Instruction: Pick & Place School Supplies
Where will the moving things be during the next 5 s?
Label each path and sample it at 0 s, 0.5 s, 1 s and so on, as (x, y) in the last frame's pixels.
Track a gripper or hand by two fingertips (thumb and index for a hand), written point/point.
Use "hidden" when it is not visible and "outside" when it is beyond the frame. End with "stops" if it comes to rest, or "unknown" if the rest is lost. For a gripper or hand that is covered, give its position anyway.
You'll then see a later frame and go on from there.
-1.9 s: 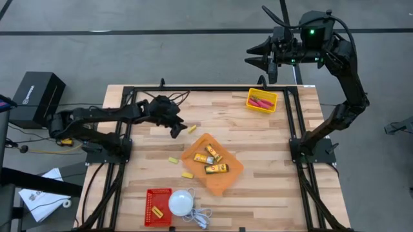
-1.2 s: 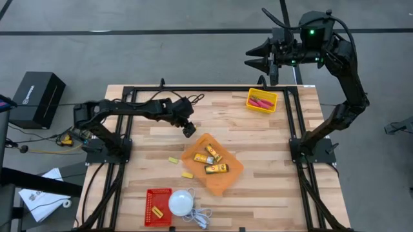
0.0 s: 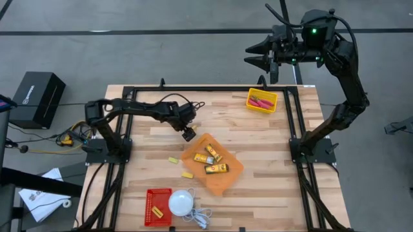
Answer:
yellow eraser: (192, 129) hidden hidden hidden hidden hidden (162, 185) (160, 201) (160, 205) (159, 201) (159, 201)
robot's left gripper: (185, 127)/(191, 133) (191, 126)/(197, 133) (190, 126)/(194, 131) (191, 132)/(192, 133) (197, 122)/(197, 123) (178, 149)/(178, 150) (156, 188)/(156, 189) (159, 201)/(159, 202) (159, 198)/(158, 206) (159, 180)/(160, 186) (170, 154)/(171, 157)
robot's right gripper: (244, 60)/(245, 52) (244, 60)/(245, 52) (244, 60)/(245, 52) (244, 59)/(245, 52) (244, 60)/(245, 51) (244, 60)/(245, 51) (244, 59)/(245, 51) (243, 56)/(245, 48) (244, 56)/(245, 48) (248, 39)/(250, 31) (255, 35)/(258, 27)

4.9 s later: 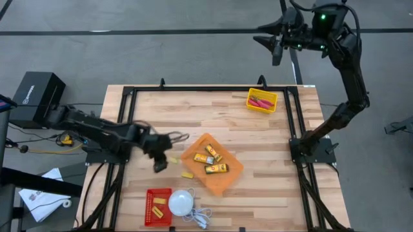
robot's left gripper: (166, 159)/(167, 163) (186, 132)/(186, 133) (190, 123)/(191, 125) (195, 127)/(195, 127) (198, 134)/(198, 134) (199, 136)/(199, 136) (202, 137)/(202, 137) (195, 138)/(195, 138) stops
robot's right gripper: (253, 37)/(256, 30) (260, 31)/(264, 23) (253, 17)/(257, 13) (240, 9)/(243, 7) (245, 4)/(248, 2) stops

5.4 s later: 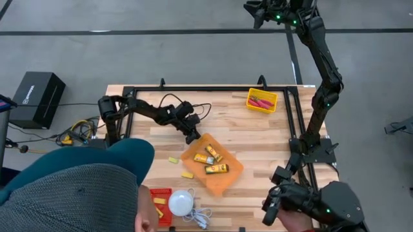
hand on the right: (263, 202)/(271, 179) (267, 199)/(275, 176) (270, 196)/(277, 172) (268, 197)/(277, 175) (263, 214)/(271, 194) outside outside outside outside outside outside
robot's left gripper: (197, 139)/(197, 139) (197, 139)/(197, 139) (183, 136)/(183, 136) (183, 131)/(183, 131) (187, 125)/(187, 125) (186, 117)/(186, 117) (187, 122)/(187, 122) (196, 135)/(196, 135) (197, 134)/(197, 134) (195, 138)/(195, 138) (192, 131)/(192, 131)
robot's right gripper: (244, 6)/(246, 3) (247, 4)/(249, 2) (249, 2)/outside (249, 1)/outside (239, 41)/(239, 41) (226, 74)/(226, 74) (219, 86)/(219, 86) (219, 78)/(219, 78) (220, 76)/(220, 76) stops

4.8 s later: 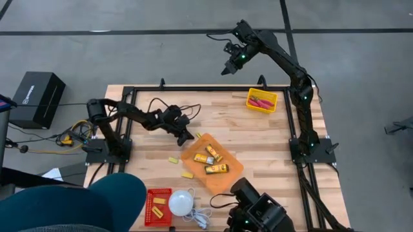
robot's left gripper: (191, 141)/(191, 141) (195, 131)/(195, 131) (197, 134)/(197, 134) (201, 134)/(201, 134) (199, 137)/(199, 137) (197, 138)/(197, 138) (197, 139)/(197, 139) (197, 141)/(197, 141) (197, 142)/(197, 142) (193, 140)/(193, 140) (197, 135)/(197, 135)

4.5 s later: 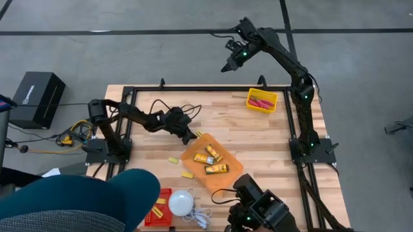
robot's left gripper: (193, 140)/(193, 140) (197, 135)/(197, 135) (198, 127)/(198, 127) (195, 107)/(195, 107) (174, 81)/(174, 81) (171, 82)/(171, 82) stops
robot's right gripper: (221, 72)/(221, 72) (221, 72)/(221, 72) (222, 73)/(222, 73) (221, 86)/(221, 86) (204, 112)/(204, 112) (202, 128)/(202, 128) (201, 131)/(201, 131) (198, 137)/(198, 137) (201, 131)/(201, 131) stops

